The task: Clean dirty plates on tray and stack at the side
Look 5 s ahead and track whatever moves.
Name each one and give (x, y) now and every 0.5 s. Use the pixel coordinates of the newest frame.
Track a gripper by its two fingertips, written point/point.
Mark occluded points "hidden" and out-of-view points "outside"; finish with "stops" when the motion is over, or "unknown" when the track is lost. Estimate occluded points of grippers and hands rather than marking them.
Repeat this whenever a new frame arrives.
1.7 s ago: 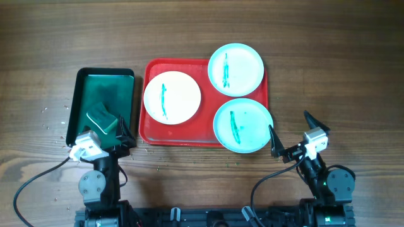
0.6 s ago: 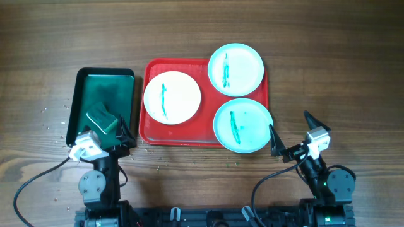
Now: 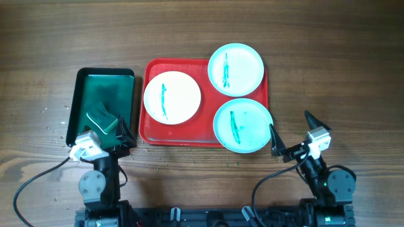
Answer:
green sponge: (102, 118) (102, 118) (102, 118) (102, 118) (102, 118) (102, 118) (102, 118) (102, 117) (100, 111) (98, 105) (100, 101)
robot's left gripper: (89, 126)/(120, 116) (83, 120)/(115, 111) (79, 100)/(113, 82) (91, 97)/(122, 80) (90, 93)/(121, 76) (90, 92)/(118, 77) (88, 100)/(109, 87) (96, 120)/(102, 115) (100, 119)/(104, 115) (104, 118)/(104, 118) (98, 88)/(98, 88)
robot's right gripper: (271, 124)/(304, 111) (275, 95)/(308, 80) (267, 74)/(295, 68) (240, 66)/(266, 62) (197, 90)/(210, 89) (198, 95)/(203, 95) (198, 96)/(198, 96) (198, 95)/(198, 95) (198, 95)/(198, 95) (197, 95)/(198, 95) (194, 96)/(194, 96)

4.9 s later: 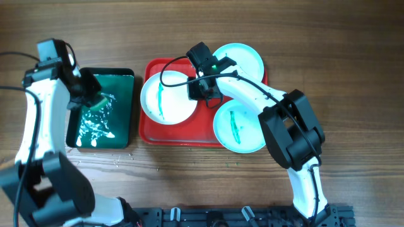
green sponge: (96, 101) (118, 102) (141, 103) (163, 104) (167, 108) (170, 107) (171, 89) (181, 90) (157, 93) (185, 102) (160, 96)
robot's left gripper: (94, 95)/(94, 95) (149, 87)/(149, 87) (170, 93)/(170, 93) (162, 103)/(162, 103) (174, 87)/(174, 87) (168, 109)/(168, 109) (161, 78)/(161, 78) (192, 85)/(192, 85) (152, 90)/(152, 90) (186, 101)/(186, 101) (158, 94)/(158, 94)

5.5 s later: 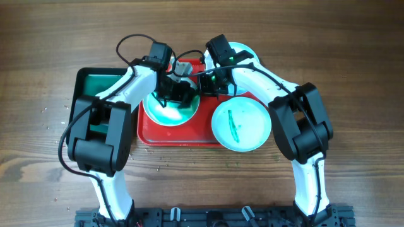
white plate: (171, 100) (170, 99) (169, 98) (174, 92) (188, 77) (194, 67) (181, 96) (177, 107) (175, 108) (174, 95) (177, 89)
green sponge: (187, 100) (172, 91) (156, 82) (143, 76) (136, 76) (134, 76) (134, 77) (134, 77) (136, 77) (145, 77) (159, 93)
robot's left gripper: (189, 98)/(189, 98) (163, 90)/(164, 90) (162, 92)/(162, 92) (132, 65)/(132, 65) (132, 68)/(132, 68) (132, 68)/(132, 68) (132, 69)/(132, 69) (132, 69)/(132, 69) (132, 69)/(132, 69) (139, 70)/(140, 70) (160, 89)/(160, 89)
robot's right gripper: (198, 93)/(198, 93) (197, 93)/(197, 93) (195, 98)/(195, 98) (206, 89)/(207, 89) (215, 79)/(215, 79) (217, 66)/(217, 66) (206, 92)/(206, 92) (190, 94)/(205, 88) (186, 93)/(192, 90) (200, 93)/(200, 93) (204, 90)/(205, 90)

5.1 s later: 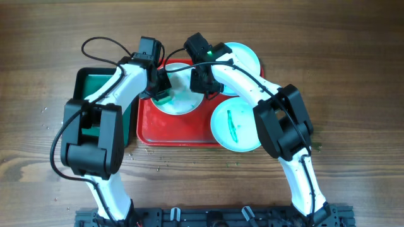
white plate: (177, 88) (177, 87) (176, 86) (177, 86) (177, 86) (177, 86) (177, 87) (177, 87) (175, 89) (177, 93) (185, 84)
green sponge: (162, 97) (164, 93) (169, 92) (178, 96) (168, 85) (162, 96) (163, 96) (163, 96) (147, 86) (133, 79) (132, 81)
robot's left gripper: (161, 90)/(161, 90) (188, 97)/(188, 97) (158, 83)/(159, 83) (188, 96)/(188, 96) (159, 81)/(159, 81) (173, 99)/(173, 99) (184, 81)/(184, 81) (161, 90)/(161, 90) (139, 79)/(139, 79) (129, 70)/(129, 70) (127, 74)/(127, 74)
robot's right gripper: (204, 90)/(205, 90) (205, 90)/(205, 90) (203, 88)/(203, 88) (204, 88)/(204, 88) (203, 88)/(204, 88) (204, 88)/(204, 88) (204, 88)/(204, 88) (204, 88)/(204, 88) (196, 91)/(205, 91) (200, 92)/(200, 92) (220, 69)/(221, 69)

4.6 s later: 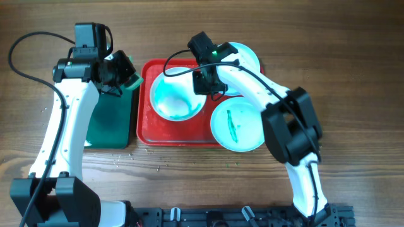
white plate: (178, 94) (186, 81) (195, 68) (217, 63) (261, 70) (306, 76) (300, 91) stops
robot's right gripper: (205, 91)/(205, 91) (220, 68)/(220, 68) (212, 61)/(212, 61) (211, 67)/(211, 67) (240, 57)/(240, 57) (343, 85)/(343, 85) (318, 109)/(322, 112) (313, 90)/(324, 98) (271, 110)/(283, 114) (266, 117)/(275, 119) (265, 124)/(265, 124)

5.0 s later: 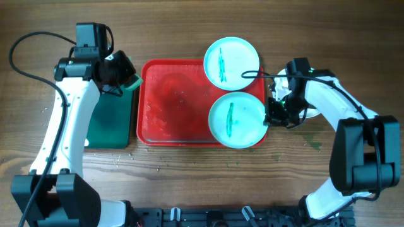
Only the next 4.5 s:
light blue plate: (238, 120) (189, 96) (182, 102) (176, 109) (175, 111) (174, 111) (172, 110) (173, 106) (175, 100) (174, 104)
green sponge: (131, 81) (131, 81) (142, 87) (153, 93) (162, 104) (175, 111) (157, 108) (166, 111) (172, 99) (183, 102)
robot's left gripper: (127, 73)/(127, 72) (127, 72)/(127, 72) (127, 72)/(127, 72) (148, 81)/(148, 81) (163, 99)/(163, 99) (185, 115)/(185, 115) (150, 106)/(150, 106) (182, 115)/(182, 115) (166, 92)/(166, 92) (195, 98)/(195, 98)
robot's right gripper: (265, 124)/(265, 124) (217, 100)/(218, 100) (207, 110)/(207, 110) (202, 111)/(202, 111) (202, 110)/(202, 110) (202, 110)/(202, 110) (198, 109)/(198, 109) (203, 106)/(203, 106) stops

